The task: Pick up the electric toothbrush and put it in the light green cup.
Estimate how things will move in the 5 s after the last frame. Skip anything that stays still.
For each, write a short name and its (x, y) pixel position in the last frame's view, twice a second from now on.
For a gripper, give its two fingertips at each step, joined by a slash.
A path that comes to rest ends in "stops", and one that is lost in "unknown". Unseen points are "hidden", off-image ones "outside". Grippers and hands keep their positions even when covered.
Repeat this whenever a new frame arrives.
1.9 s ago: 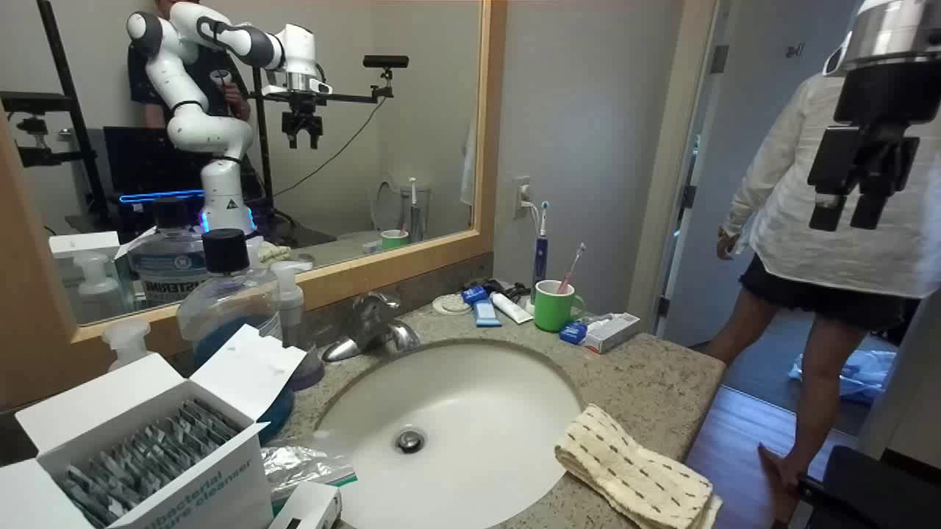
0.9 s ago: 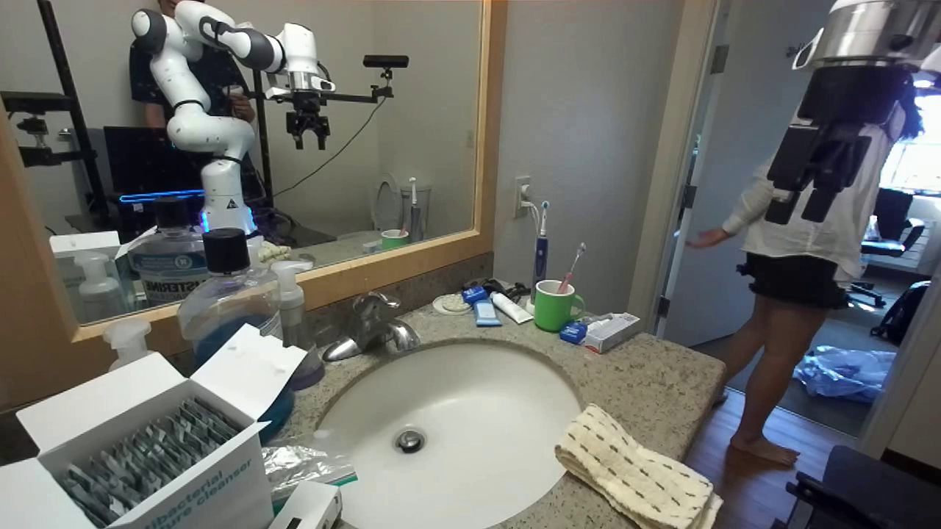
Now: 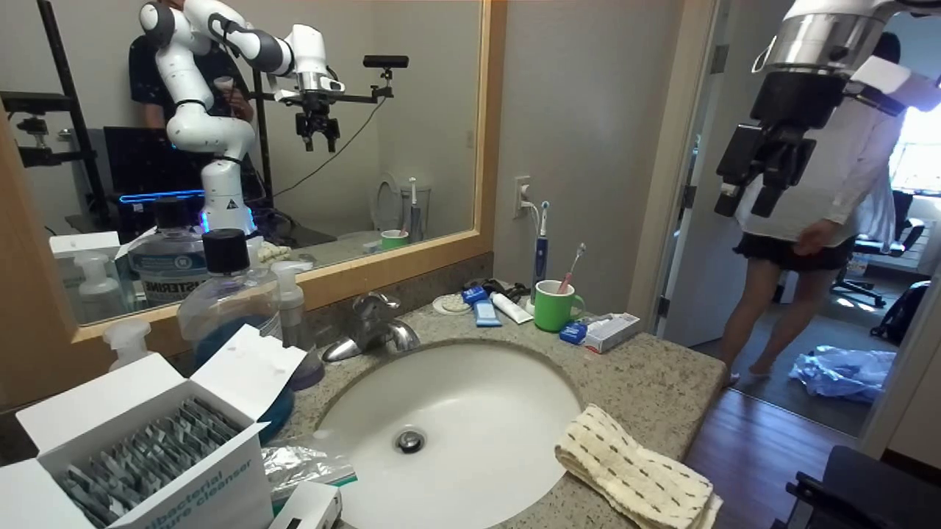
gripper: (757, 214)/(724, 214) (755, 216)/(722, 216) (728, 223)/(693, 219) (687, 225)/(649, 217) (640, 234)/(602, 230) (622, 245)/(582, 244) (602, 239)/(563, 237) (586, 246)/(548, 245) (582, 255)/(543, 254) (575, 262)/(537, 263) (562, 253)/(525, 254)

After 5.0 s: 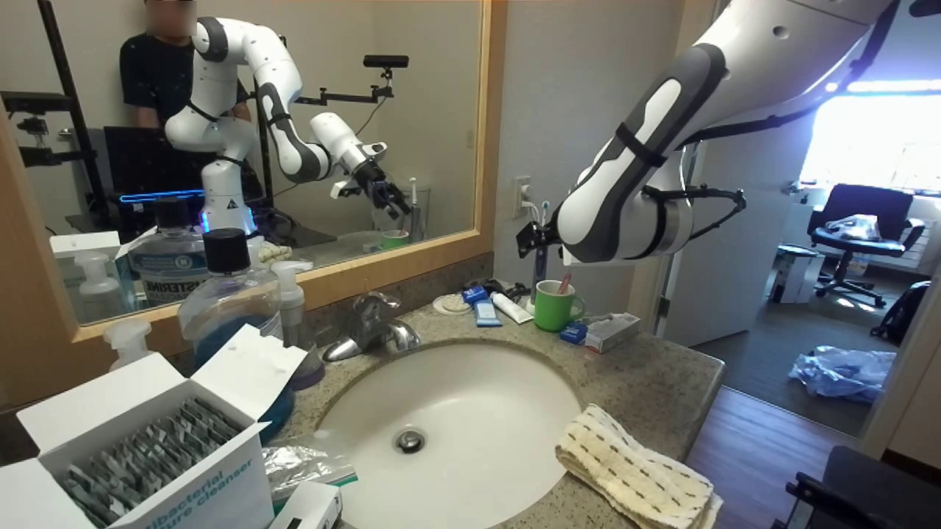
blue electric toothbrush: (540, 257) (540, 257) (539, 257) (537, 256) (535, 253) (533, 249) (532, 248) (527, 241) (531, 227) (552, 218) (564, 212)
gripper: (562, 253)/(525, 254) (553, 250)/(526, 251) (547, 249)/(536, 249) (550, 248)/(538, 248) (543, 240)/(531, 240) (541, 232)/(530, 232) (541, 241)/(530, 241) (538, 235)/(526, 235) (539, 214)/(527, 213) (566, 211)/(554, 209) (577, 195)/(565, 193)

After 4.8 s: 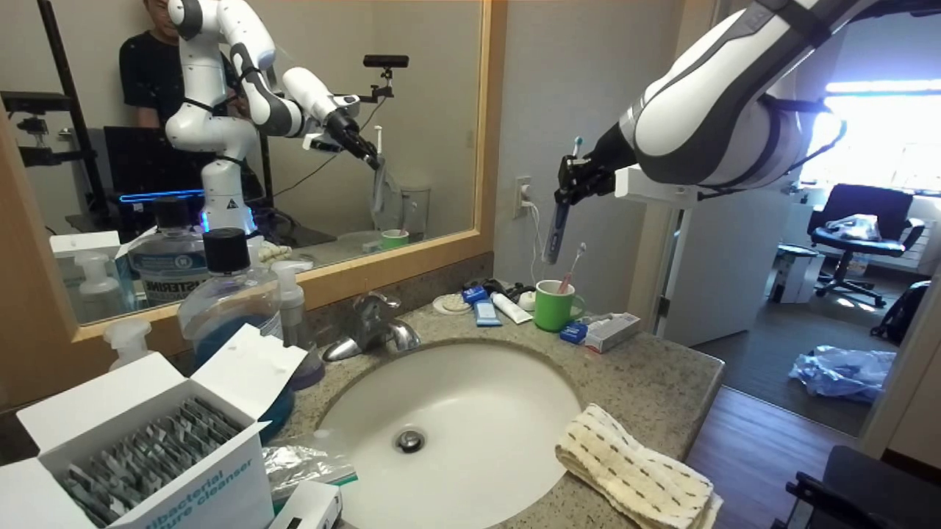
blue electric toothbrush: (562, 210) (567, 215) (573, 220) (578, 225) (573, 233) (568, 240) stops
gripper: (572, 199)/(560, 198) (587, 192)/(575, 190) (594, 200)/(581, 198) (588, 213)/(576, 212) (580, 210)/(568, 209) (578, 212)/(566, 210) (576, 233)/(564, 232) (576, 234)/(564, 233) (571, 233)/(560, 232) (578, 224)/(566, 223) (578, 227)/(566, 226)

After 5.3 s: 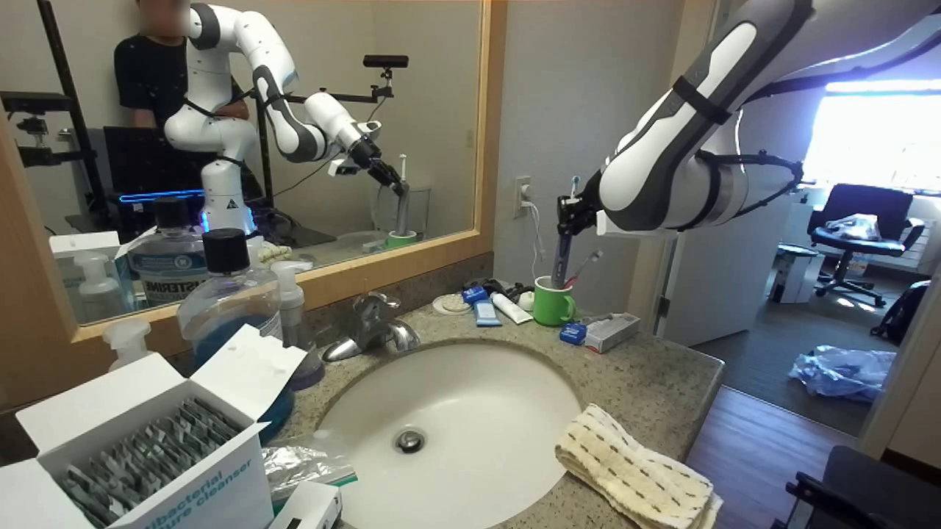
blue electric toothbrush: (563, 245) (562, 251) (562, 254) (559, 256) (557, 262) (556, 267) stops
gripper: (575, 230)/(563, 229) (573, 238)/(561, 238) (572, 241)/(561, 241) (569, 243)/(557, 244) (564, 250)/(552, 251) (564, 256)/(553, 257) (575, 250)/(552, 253) (591, 242)/(553, 245) (593, 231)/(555, 234) (621, 238)/(586, 247) (641, 268)/(611, 287)

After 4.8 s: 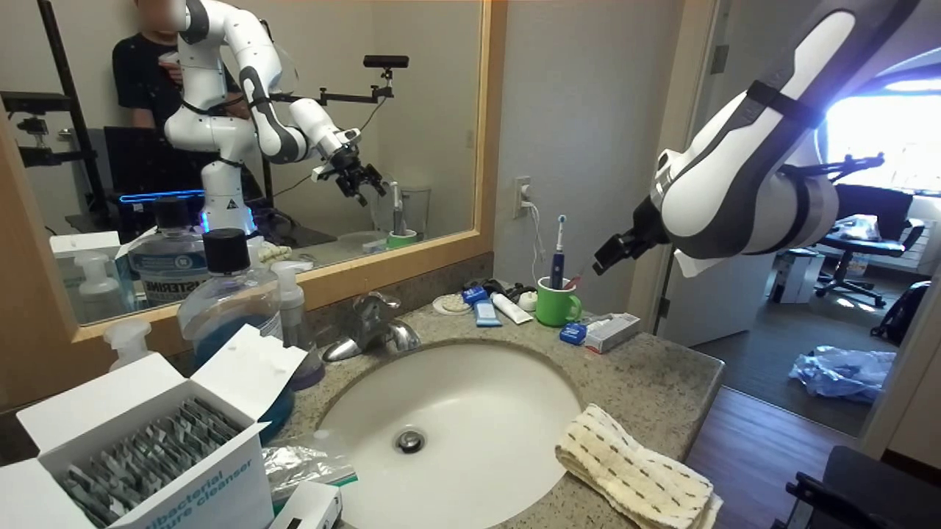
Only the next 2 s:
gripper: (633, 253)/(601, 269) (645, 275)/(617, 295) (647, 285)/(620, 307) (656, 330)/(635, 359) (636, 338)/(624, 375)

